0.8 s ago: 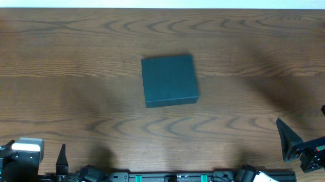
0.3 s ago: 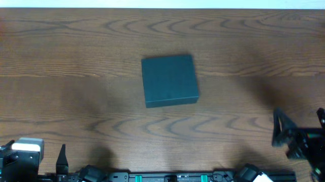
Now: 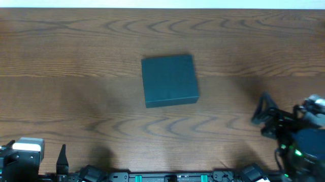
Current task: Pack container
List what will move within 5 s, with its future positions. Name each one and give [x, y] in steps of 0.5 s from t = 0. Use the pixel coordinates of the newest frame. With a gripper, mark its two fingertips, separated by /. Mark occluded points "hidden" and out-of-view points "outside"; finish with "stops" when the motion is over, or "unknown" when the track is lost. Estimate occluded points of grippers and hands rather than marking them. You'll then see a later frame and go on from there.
left gripper: [13, 141]/[64, 144] [13, 141]/[64, 144] [13, 141]/[64, 144] [13, 141]/[64, 144] [11, 139]/[62, 141] [7, 138]/[60, 137] [11, 133]/[63, 130] [44, 115]/[84, 112] [65, 105]/[98, 102] [69, 108]/[101, 105] [72, 109]/[103, 107]
right gripper: [265, 93]/[306, 100] [252, 92]/[281, 95] [242, 102]/[266, 107] [237, 107]/[260, 112] stops

